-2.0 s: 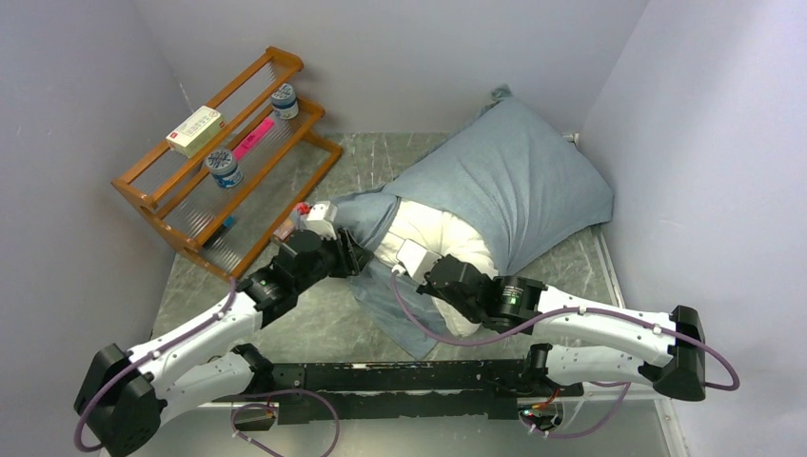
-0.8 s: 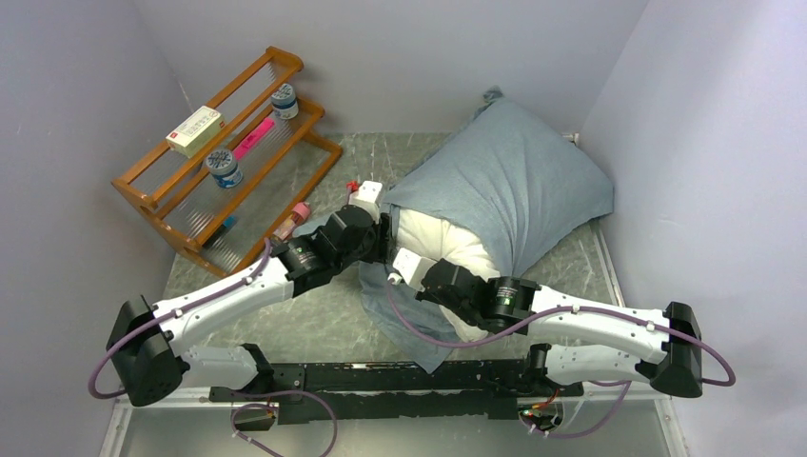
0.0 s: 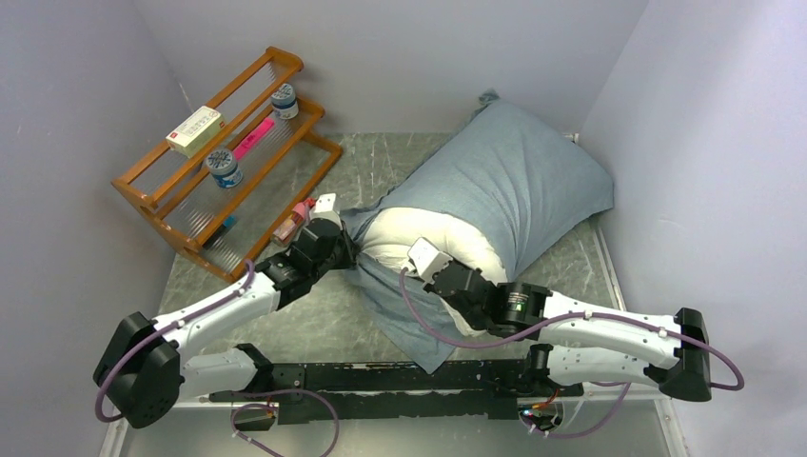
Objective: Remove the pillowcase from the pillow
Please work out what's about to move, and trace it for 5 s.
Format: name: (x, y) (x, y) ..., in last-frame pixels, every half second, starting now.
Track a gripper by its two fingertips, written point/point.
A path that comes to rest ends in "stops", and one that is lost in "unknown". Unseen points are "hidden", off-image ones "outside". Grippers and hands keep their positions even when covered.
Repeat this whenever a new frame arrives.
robot's left gripper: (356, 247)/(356, 247) (361, 254)/(361, 254) (366, 259)/(366, 259) (368, 260)/(368, 260) (370, 261)/(370, 261) (371, 260)/(371, 260) (373, 252)/(373, 252) (370, 253)/(370, 253) (370, 253)/(370, 253) (370, 252)/(370, 252) (362, 243)/(362, 243)
robot's right gripper: (447, 261)/(447, 260) (434, 275)/(442, 261) (393, 282)/(406, 245) (369, 280)/(380, 242) (376, 269)/(390, 236) (396, 248)/(396, 248) (412, 249)/(413, 248) (412, 253)/(414, 252) stops

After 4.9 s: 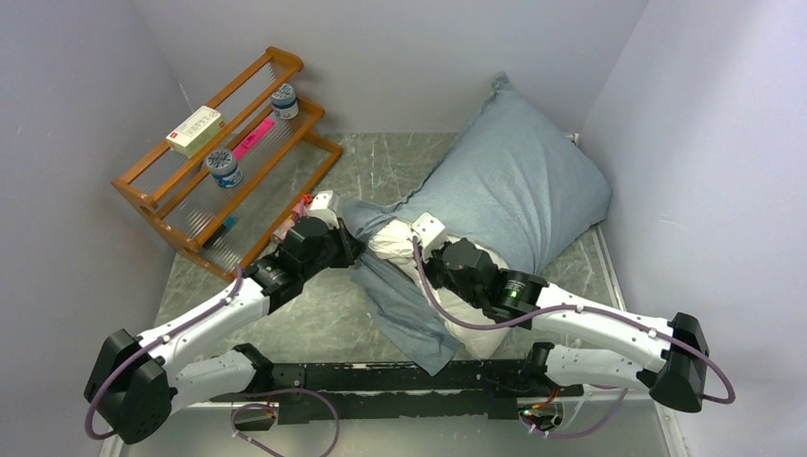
white pillow: (494, 215) (494, 215) (491, 215) (486, 212) (482, 209) (474, 204) (466, 202) stops
robot's left gripper: (362, 244)/(362, 244) (364, 242)/(364, 242) (377, 232)/(377, 232) (383, 200)/(387, 199) (345, 212)/(368, 204) (330, 227)/(358, 223) (352, 251)/(377, 260) (371, 266)/(397, 283) (404, 282)/(437, 307) (406, 285)/(440, 308) (404, 272)/(432, 287)
robot's right gripper: (417, 256)/(418, 255) (419, 259)/(420, 258) (411, 255)/(412, 254) (399, 233)/(401, 232) (391, 223)/(393, 222) (366, 206)/(367, 205) (348, 211)/(357, 203) (377, 188)/(402, 170) (428, 223)/(459, 209) (466, 232)/(503, 228) (457, 249)/(491, 243)

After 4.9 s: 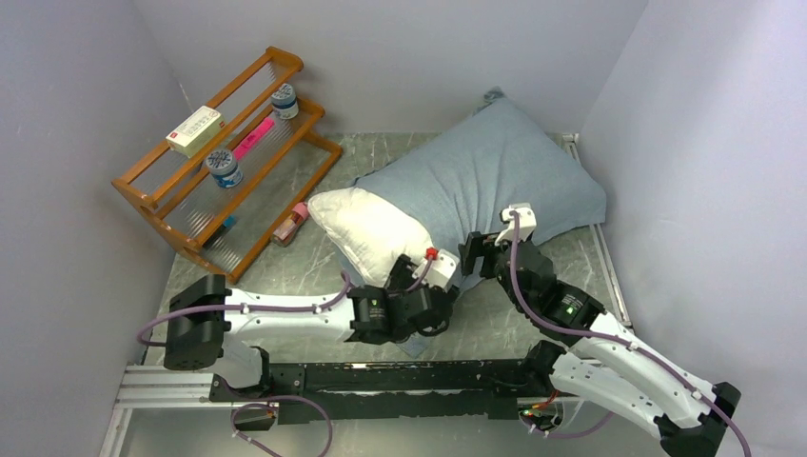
white pillow: (462, 203) (459, 197) (457, 194) (455, 191) (453, 187) (448, 191) (444, 194) (443, 201) (444, 209) (445, 218) (446, 227)
blue-grey pillowcase: (488, 191) (484, 191) (481, 190) (478, 189) (474, 187) (472, 185) (470, 184) (471, 187) (474, 191) (477, 196) (480, 198)
robot's left gripper: (407, 278)/(438, 298) (401, 255)/(410, 259) (401, 245)/(402, 245) (400, 239)/(401, 239) (390, 237)/(391, 238) (376, 234)/(377, 235) (361, 237)/(362, 237) (357, 241)/(358, 241) (377, 259)/(380, 261) (379, 244)/(401, 263) (344, 219)/(377, 231)
robot's right gripper: (461, 244)/(495, 239) (441, 261)/(471, 250) (422, 292)/(445, 277) (410, 296)/(432, 285) (426, 272)/(426, 271) (445, 253)/(445, 252) (455, 242)/(456, 242) (458, 242)/(459, 241) (458, 250)/(471, 246) (451, 245)/(476, 232) (440, 242)/(469, 223)

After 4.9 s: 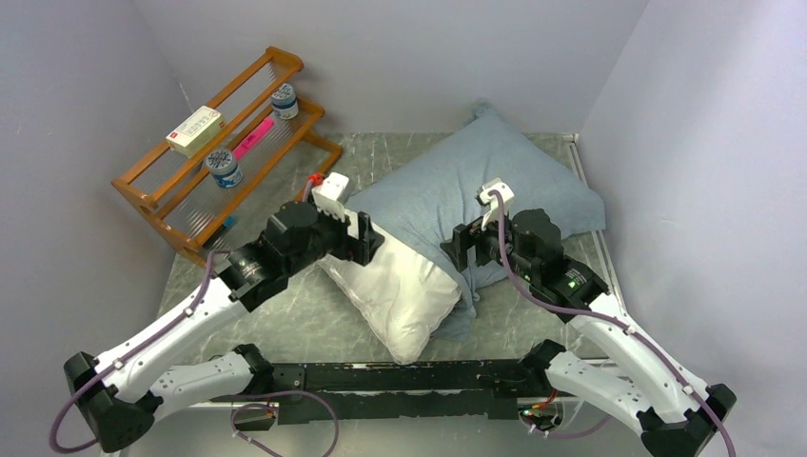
white pillow: (446, 227) (445, 228) (448, 229) (452, 230) (454, 231) (455, 231) (454, 231) (450, 231) (436, 230) (429, 228) (430, 227)
blue-grey pillowcase: (480, 198) (480, 198) (484, 200) (487, 201) (490, 202) (494, 203) (503, 206) (504, 209) (488, 210) (480, 209) (480, 210)
robot's left gripper: (351, 222)/(383, 237) (316, 212)/(344, 213) (333, 225)/(352, 229) (350, 237)/(351, 238) (352, 242)/(352, 242) (357, 243)/(357, 243) (353, 237)/(353, 237) (333, 218)/(333, 218) (311, 210)/(311, 210) (289, 205)/(313, 209) (337, 221)/(360, 236)
robot's right gripper: (442, 243)/(471, 225) (423, 233)/(452, 210) (387, 223)/(413, 196) (355, 214)/(381, 186) (366, 210)/(386, 189) (412, 183)/(413, 182) (437, 173)/(437, 173) (419, 171)/(420, 171) (373, 163)/(374, 162) (372, 167)/(383, 159) (399, 167)/(418, 157)

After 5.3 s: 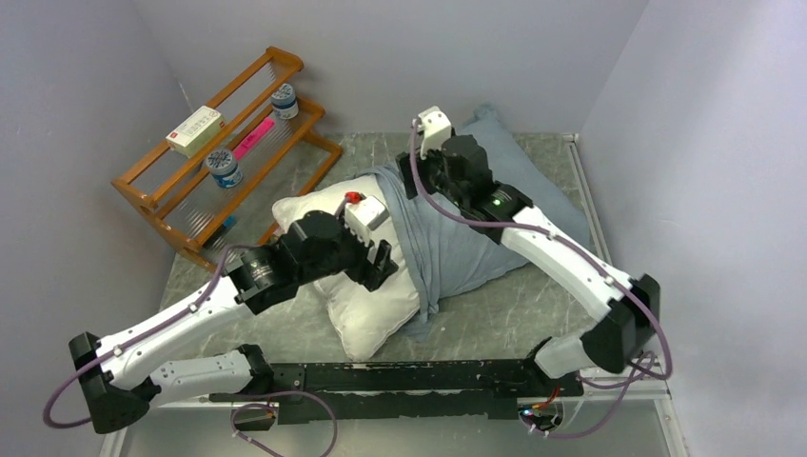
white pillow: (427, 227) (426, 227) (426, 227) (426, 227) (426, 224) (423, 214) (420, 206) (422, 200) (423, 202) (427, 215) (425, 219)
blue-grey pillowcase: (475, 210) (474, 210) (474, 210) (474, 209) (472, 206) (466, 200) (461, 195) (465, 187) (467, 184) (471, 193) (473, 194)
robot's left gripper: (374, 244)/(397, 266) (378, 256)/(407, 286) (376, 265)/(406, 294) (375, 268)/(398, 285) (386, 271)/(386, 271) (368, 247)/(369, 247) (353, 226)/(353, 226) (343, 213)/(343, 213) (344, 215)/(345, 215) (359, 248)/(360, 248) (348, 218)/(363, 229)
robot's right gripper: (400, 173)/(430, 157) (434, 219)/(467, 202) (437, 267)/(467, 248) (423, 297)/(446, 276) (418, 284)/(441, 270) (430, 248)/(432, 247) (440, 221)/(440, 221) (455, 194)/(455, 194) (461, 187)/(462, 187) (466, 224)/(467, 224) (471, 229)/(476, 229)

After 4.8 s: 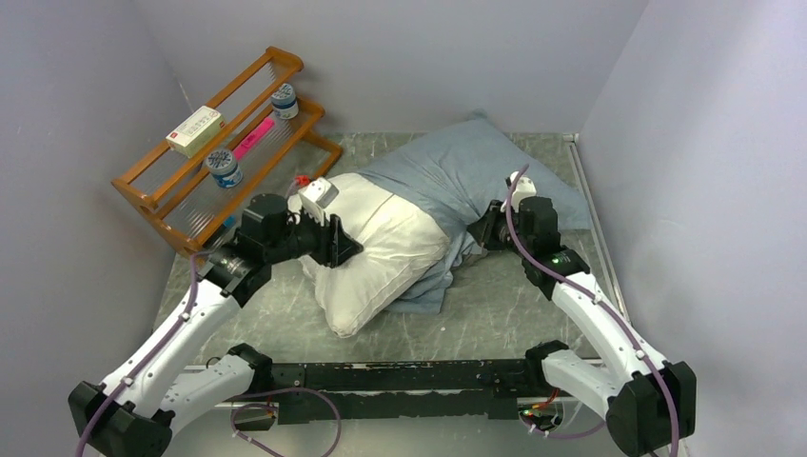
white pillow: (426, 218) (422, 220) (421, 221) (428, 229) (433, 234) stops
blue-grey pillowcase: (473, 194) (474, 194) (474, 194) (480, 201) (485, 205) (485, 206) (486, 206) (490, 207) (497, 208) (506, 212) (507, 212)
robot's left gripper: (350, 238)/(362, 246) (333, 196)/(358, 205) (325, 175)/(349, 179) (349, 203)/(368, 211) (361, 220)/(368, 226) (364, 227)/(365, 228) (364, 229)/(364, 229) (361, 228)/(361, 228) (349, 224)/(349, 224) (328, 223)/(328, 223) (318, 192)/(347, 206)
robot's right gripper: (469, 227)/(474, 227) (475, 237)/(483, 237) (472, 237)/(496, 234) (459, 218)/(489, 208) (402, 216)/(432, 195) (376, 193)/(406, 169) (382, 192)/(406, 175) (408, 175)/(411, 173) (427, 163)/(428, 162) (441, 148)/(442, 148) (441, 154)/(442, 154)

